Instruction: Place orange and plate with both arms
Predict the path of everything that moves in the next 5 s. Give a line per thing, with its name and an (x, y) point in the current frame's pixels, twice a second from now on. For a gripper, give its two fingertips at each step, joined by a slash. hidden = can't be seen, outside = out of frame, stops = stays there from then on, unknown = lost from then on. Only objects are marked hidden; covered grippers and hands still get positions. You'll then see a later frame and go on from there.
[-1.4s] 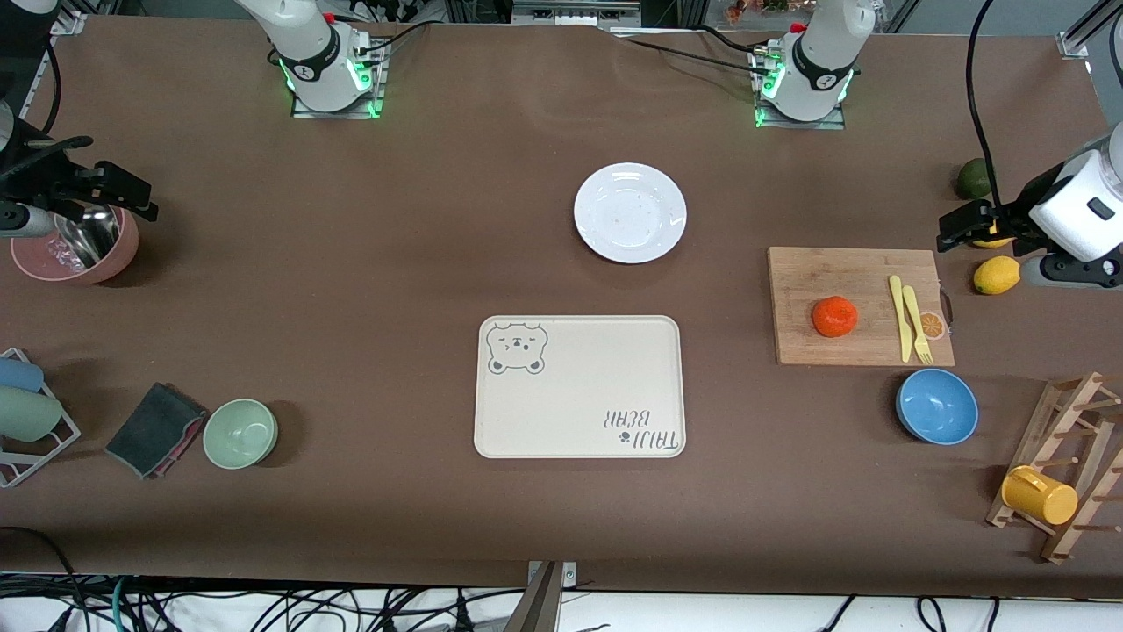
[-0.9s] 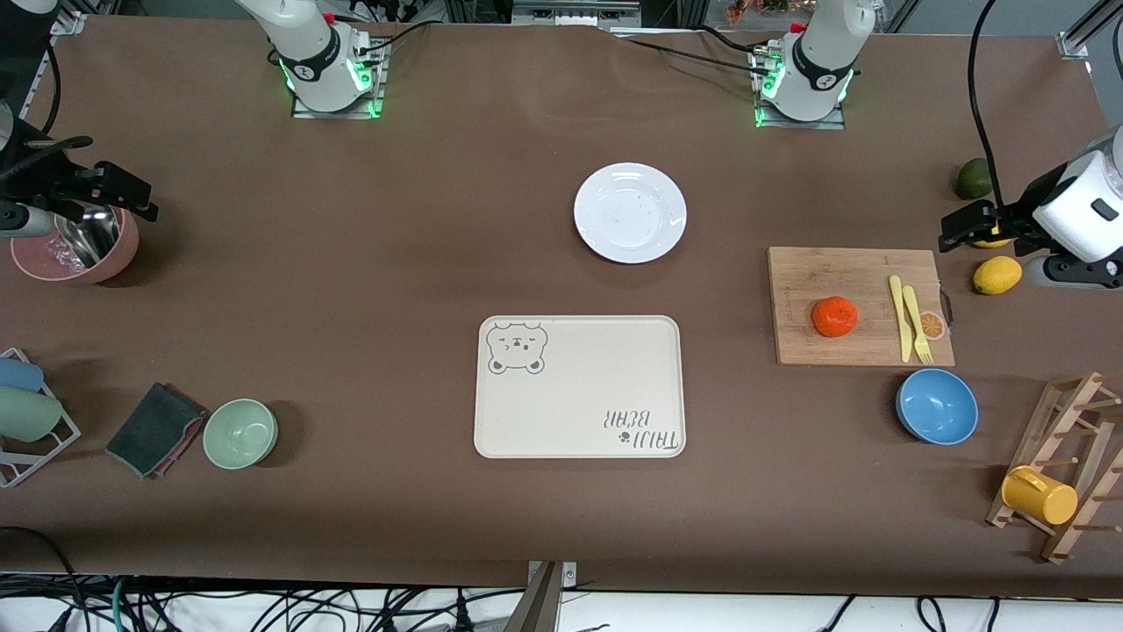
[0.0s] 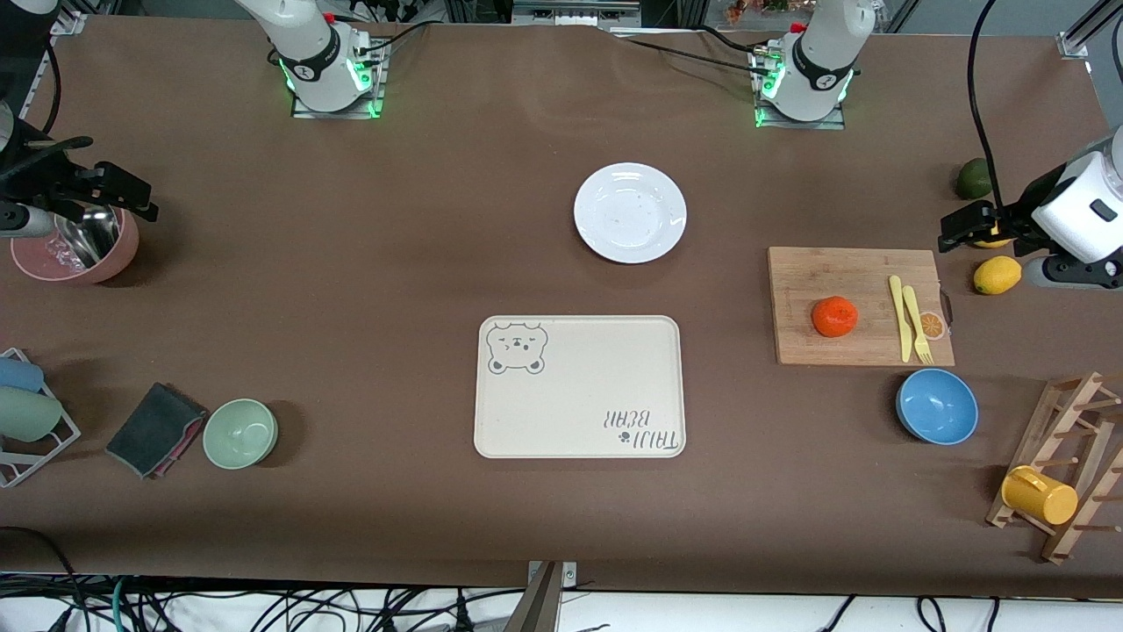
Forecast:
robot's left gripper: (942, 245)/(1012, 248) (941, 245)/(1011, 249) (941, 245)/(1010, 249) (941, 245)/(1010, 249) (940, 245)/(1009, 249) (938, 245)/(1007, 249) (907, 261)/(970, 265) (848, 308)/(900, 313) (827, 309)/(875, 313) (820, 310)/(866, 313) (812, 314)/(857, 316)

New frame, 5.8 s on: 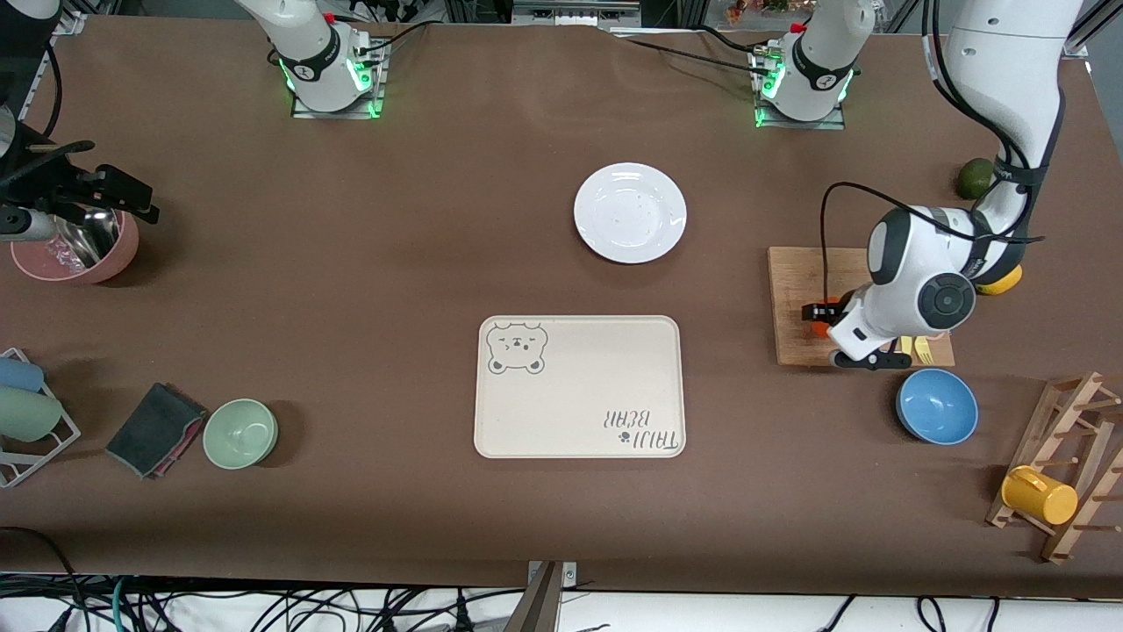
orange: (832, 316) hidden hidden hidden hidden (625, 202) stops
robot's left gripper: (808, 315)/(845, 316) (714, 293)/(750, 287) (643, 242)/(678, 233) (604, 197)/(637, 191) (601, 209)/(644, 200) (652, 251)/(700, 238) (818, 317)/(870, 302) (882, 327)/(935, 314) (945, 275)/(1007, 273) (932, 240)/(1000, 246) (934, 244)/(1002, 250)
robot's right gripper: (86, 218)/(153, 217) (86, 218)/(153, 217) (86, 218)/(153, 217) (86, 218)/(153, 217) (86, 218)/(153, 217) (125, 212)/(190, 206) (253, 192)/(311, 173) (343, 215)/(391, 195) (449, 255)/(487, 249) (531, 228)/(563, 220) (548, 241)/(577, 228)

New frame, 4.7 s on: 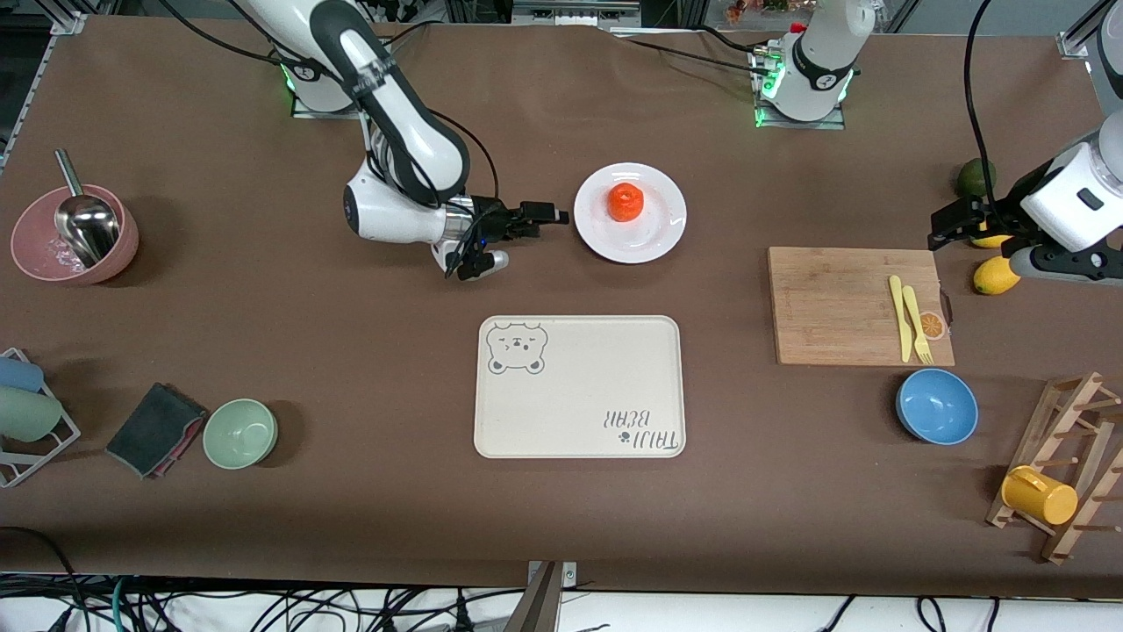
orange: (625, 202) (625, 202) (625, 202) (625, 202) (625, 202) (625, 206) (622, 229) (609, 278) (588, 345) (588, 366) (588, 388)
white plate: (630, 212) (630, 212) (630, 212) (630, 212) (630, 212) (630, 218) (625, 242) (609, 293) (586, 362) (585, 384) (584, 405)
robot's right gripper: (539, 231)/(566, 218) (559, 237)/(586, 223) (573, 230)/(596, 217) (580, 225)/(594, 216) (584, 221)/(589, 218) (588, 220)/(590, 218) (580, 241)/(582, 240) (568, 283)/(570, 283) (536, 361)/(537, 361) (555, 385)/(557, 385) (543, 390)/(545, 390)

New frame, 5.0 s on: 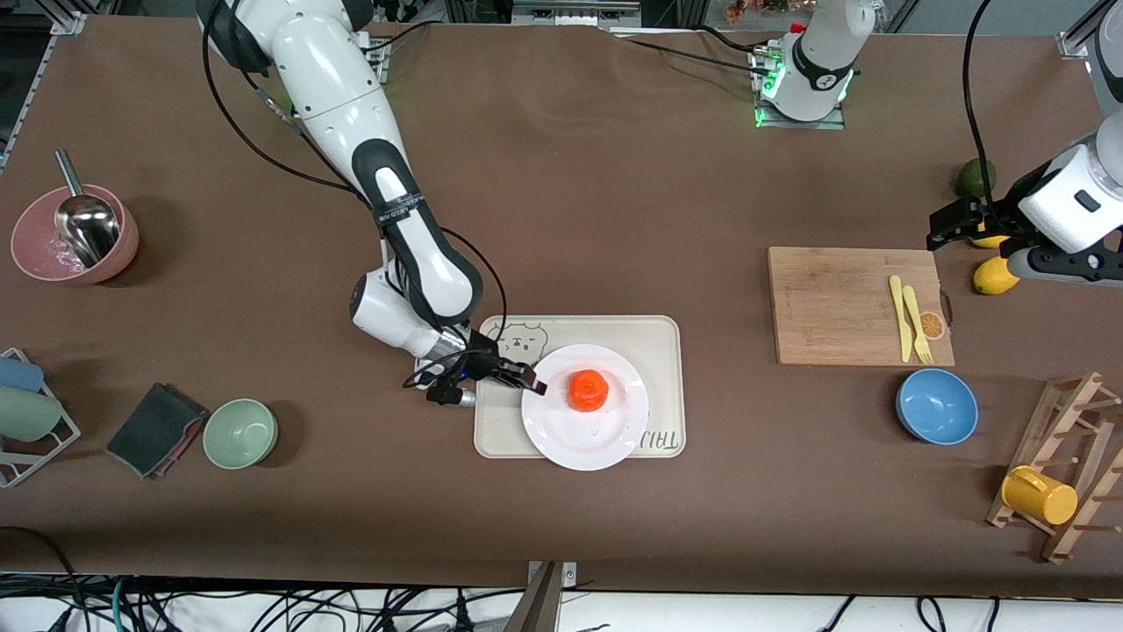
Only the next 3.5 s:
robot's right gripper: (542, 390)/(544, 390) (531, 386)/(551, 382) (471, 381)/(511, 359) (372, 359)/(422, 336) (210, 301)/(276, 290) (79, 230)/(149, 227) (79, 214)/(145, 214) (96, 213)/(165, 211)

